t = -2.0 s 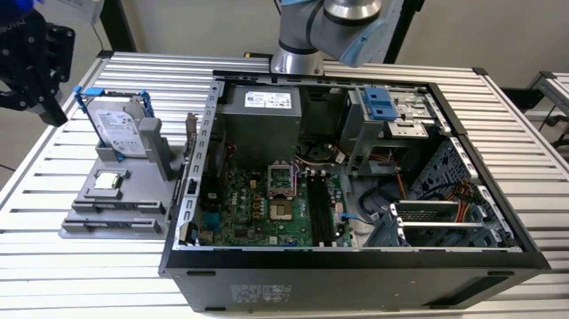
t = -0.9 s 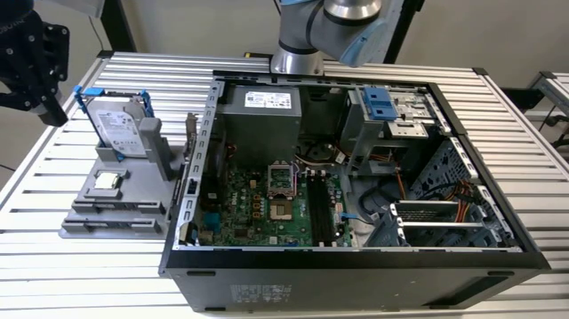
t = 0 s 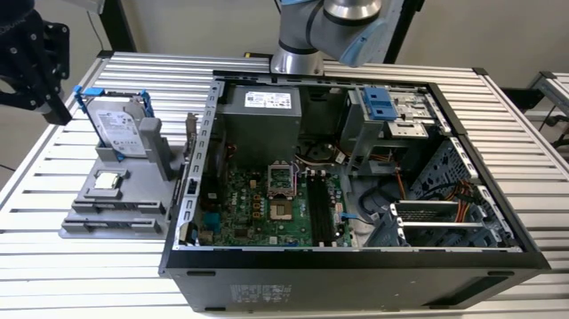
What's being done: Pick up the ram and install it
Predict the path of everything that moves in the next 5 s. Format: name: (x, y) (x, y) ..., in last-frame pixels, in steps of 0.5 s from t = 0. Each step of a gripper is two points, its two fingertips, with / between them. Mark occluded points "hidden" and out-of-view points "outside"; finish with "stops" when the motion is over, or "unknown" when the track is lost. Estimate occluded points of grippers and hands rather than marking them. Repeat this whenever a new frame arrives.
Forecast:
gripper: (61, 120)/(61, 120) (62, 117)/(62, 118) (62, 118)/(62, 118) (63, 118)/(63, 118) (62, 118)/(62, 118) (63, 118)/(63, 118) (72, 86)/(40, 136) (72, 86)/(40, 136) (72, 87)/(40, 137) (74, 92)/(45, 142) (74, 92)/(45, 142)

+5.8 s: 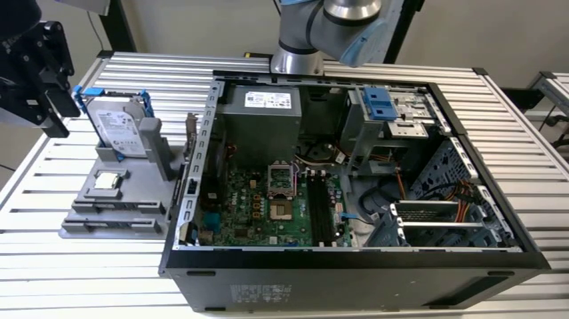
gripper: (74, 93)/(46, 143) (75, 95)/(47, 145) (77, 97)/(49, 147) (78, 100)/(51, 150) (79, 103)/(52, 152) (80, 106)/(54, 155) (82, 108)/(56, 158) (83, 111)/(58, 160) (84, 113)/(59, 163) (85, 115)/(60, 165) (86, 117)/(62, 167)

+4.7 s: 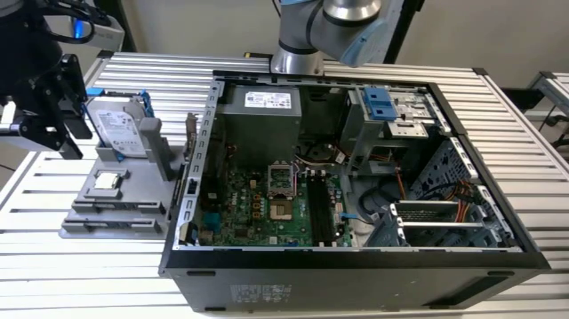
gripper: (86, 116)/(61, 165) (87, 118)/(62, 167) (87, 120)/(63, 169) (88, 122)/(65, 171) (90, 125)/(67, 174) (91, 127)/(69, 176) (91, 128)/(68, 177) (93, 130)/(70, 179) (95, 133)/(71, 182) (98, 138)/(74, 186) (101, 142)/(76, 190)

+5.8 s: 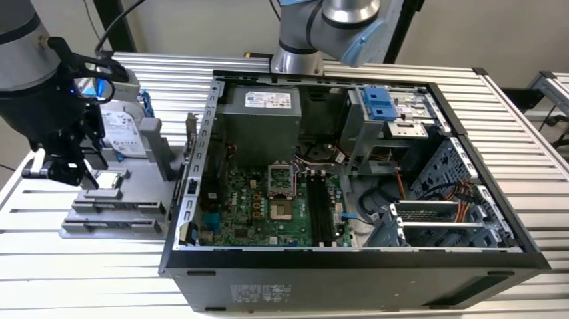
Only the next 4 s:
gripper: (102, 149)/(79, 197) (102, 153)/(79, 202) (103, 156)/(80, 205) (104, 159)/(82, 208) (105, 162)/(83, 211) (106, 165)/(85, 214) (108, 168)/(86, 217) (108, 171)/(87, 220) (109, 175)/(89, 224)

